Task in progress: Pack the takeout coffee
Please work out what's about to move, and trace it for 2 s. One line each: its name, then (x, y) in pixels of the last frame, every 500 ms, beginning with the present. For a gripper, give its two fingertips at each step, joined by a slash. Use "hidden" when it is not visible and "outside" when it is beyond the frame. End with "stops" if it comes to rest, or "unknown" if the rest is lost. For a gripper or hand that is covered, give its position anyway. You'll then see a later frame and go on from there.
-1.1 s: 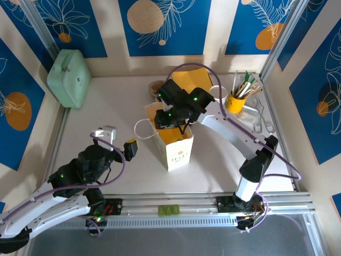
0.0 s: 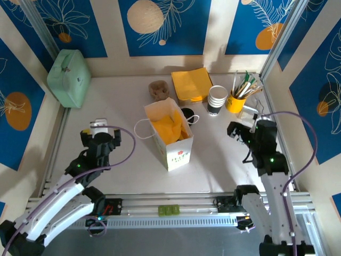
robot's left gripper: (90, 130)/(112, 128) (88, 133)/(108, 131) (90, 131)/(110, 129) (96, 124)/(115, 124) (98, 124)/(117, 124)
robot's right gripper: (234, 125)/(253, 132) (233, 130)/(251, 137) (222, 128)/(240, 130) (217, 122)/(234, 122) (216, 118)/(233, 117)

